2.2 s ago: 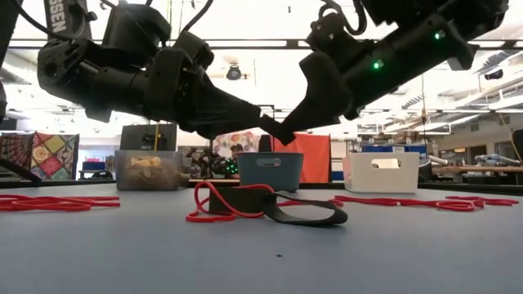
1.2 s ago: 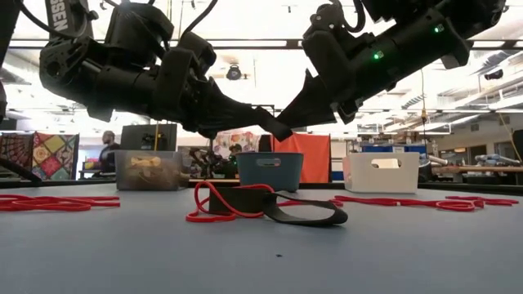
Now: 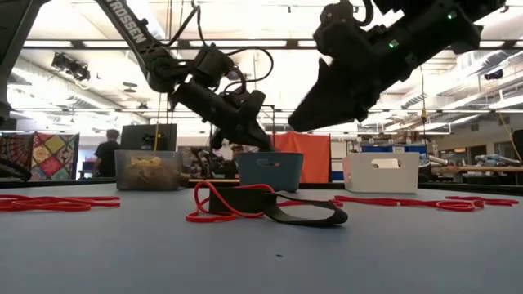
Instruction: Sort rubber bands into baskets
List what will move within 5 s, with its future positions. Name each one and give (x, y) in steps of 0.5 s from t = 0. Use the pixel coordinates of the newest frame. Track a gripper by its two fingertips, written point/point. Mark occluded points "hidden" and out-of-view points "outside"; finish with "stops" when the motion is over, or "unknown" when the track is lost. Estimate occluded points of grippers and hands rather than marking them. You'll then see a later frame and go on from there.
wide black rubber band: (305, 209) (305, 209) (305, 209) (306, 210) (315, 213) (322, 216) (315, 213) (298, 202) (282, 141) (275, 87) (270, 92)
robot's left gripper: (265, 145)/(270, 142) (257, 135)/(264, 129) (246, 127)/(249, 118) (246, 116)/(243, 103) (247, 110)/(244, 97) (245, 109)/(242, 94) (246, 110)/(245, 96) (246, 109)/(244, 96) (232, 77)/(213, 62) (258, 83)/(246, 73) (259, 78)/(258, 77)
robot's right gripper: (291, 124)/(298, 130) (261, 141)/(261, 151) (262, 191)/(263, 195) (316, 198)/(304, 203) (333, 204)/(332, 205) (328, 170)/(313, 175) (378, 231)/(315, 203) (319, 206)/(317, 205) (300, 106)/(300, 106) (291, 78)/(290, 79) (282, 72)/(281, 73)

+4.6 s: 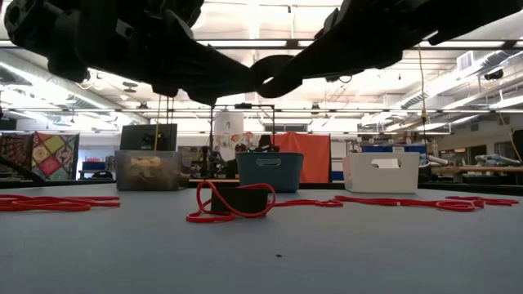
wide black rubber band: (274, 77) (269, 96) (263, 115) (257, 124) (255, 130) (254, 134) hidden hidden hidden hidden hidden
wide black rubber band: (239, 201) (239, 201) (239, 201) (239, 201) (239, 201) (239, 201) (239, 201) (239, 201) (235, 202) (231, 205) (230, 206)
thin red rubber band: (231, 203) (231, 203) (231, 203) (231, 203) (231, 203) (231, 203) (231, 203) (231, 203) (221, 194) (219, 208) (219, 212)
robot's left gripper: (260, 84)/(250, 75) (260, 77)/(259, 76) (272, 111)/(273, 111) (261, 124)/(261, 124) (250, 129)/(257, 126) (244, 131)/(260, 123) (246, 142)/(262, 137) (247, 124)/(257, 113) (241, 122)/(248, 109) stops
robot's right gripper: (287, 75)/(287, 75) (281, 72)/(279, 75) (309, 139)/(318, 141) (292, 123)/(298, 135) (276, 144)/(281, 153) (277, 140)/(278, 153) (279, 139)/(278, 154) (264, 140)/(266, 154) (254, 195)/(254, 197) (270, 118)/(274, 126) (260, 176)/(251, 177)

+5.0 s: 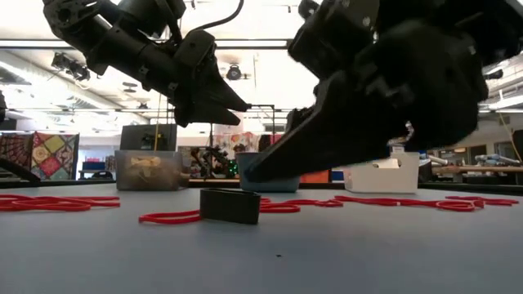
wide black rubber band: (230, 206) (228, 205) (226, 205) (255, 133) (261, 93) (260, 93) (260, 98) (254, 107) (247, 116) (247, 128) (260, 145)
robot's left gripper: (240, 122)/(247, 108) (239, 123)/(247, 109) (237, 125)/(244, 111) (237, 118)/(234, 103) (244, 108)/(237, 93) (257, 90)/(255, 84) (255, 95)/(255, 95) (262, 109)/(263, 108) (251, 117)/(252, 117) (250, 129)/(251, 128) (253, 145)/(262, 141)
robot's right gripper: (261, 173)/(251, 175) (260, 186)/(244, 186) (234, 218)/(227, 213) (251, 135)/(251, 135) (260, 94)/(261, 94) (258, 97)/(258, 98) (257, 98)/(258, 99) (308, 122)/(317, 120) (374, 157)/(375, 149) (400, 166)/(396, 161) (428, 154)/(423, 148)

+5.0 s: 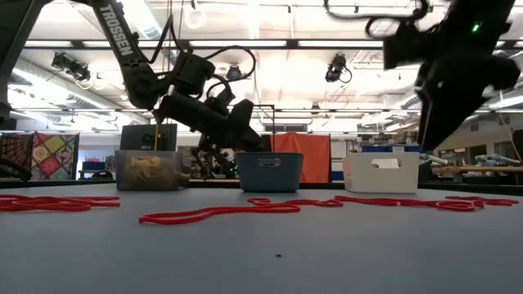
wide black rubber band: hidden hidden hidden hidden hidden (493, 145) (426, 112) (371, 81) (354, 66) (341, 58) (306, 97)
robot's left gripper: (252, 146)/(262, 141) (254, 154)/(269, 148) (282, 127)/(297, 118) (313, 103)/(324, 92) (305, 116)/(318, 109) (323, 93)/(332, 77) (329, 82)/(339, 63) (343, 90)/(354, 69) (348, 77)/(355, 62) (351, 67)/(352, 65) (318, 99)/(318, 98)
robot's right gripper: (430, 151)/(424, 145) outside/(515, 138) outside outside outside outside (410, 108)/(410, 108) (346, 72)/(346, 72) (333, 54)/(333, 54) (337, 53)/(337, 52) (397, 92)/(401, 100)

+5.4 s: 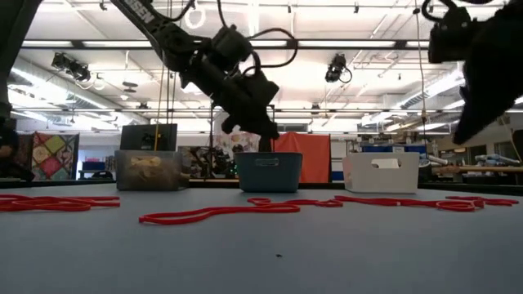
wide black rubber band: (271, 132) (265, 147) hidden hidden hidden hidden hidden hidden hidden hidden hidden
wide black rubber band: hidden hidden hidden hidden hidden hidden hidden hidden (398, 98) (353, 71) (340, 65)
robot's left gripper: (278, 137)/(279, 136) (266, 143)/(269, 141) (261, 146)/(272, 141) (282, 138)/(291, 131) (302, 119)/(311, 108) (303, 118)/(313, 106) (303, 118)/(313, 106) (325, 87)/(333, 69) (337, 77)/(345, 57) (344, 86)/(353, 68) (348, 78)/(351, 71)
robot's right gripper: (459, 139)/(459, 143) (484, 160)/(481, 161) outside outside outside outside outside (490, 150)/(490, 151) (392, 92)/(393, 92) (335, 59)/(336, 59) (327, 60)/(328, 60)

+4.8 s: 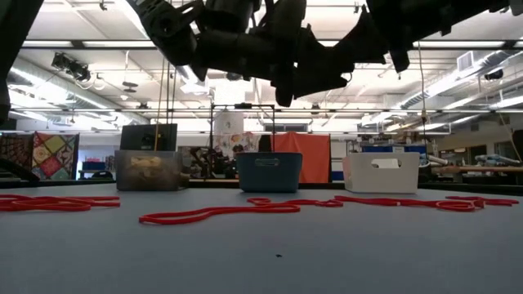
wide black rubber band: (342, 63) (337, 69) (310, 107) (287, 133) (271, 148) (272, 151) hidden hidden hidden hidden hidden
robot's left gripper: (347, 81)/(353, 67) (347, 81)/(347, 81) (327, 113)/(327, 112) (292, 139)/(293, 139) (275, 152)/(277, 151) (269, 155)/(280, 150) (263, 158)/(275, 151) (266, 156)/(277, 149) (274, 153)/(281, 147) (286, 133)/(293, 126) (291, 60)/(292, 47)
robot's right gripper: (327, 60)/(327, 60) (328, 61)/(330, 64) (341, 59)/(354, 65) (398, 126)/(406, 133) (454, 153)/(454, 160) (488, 163)/(483, 170) outside outside outside outside outside

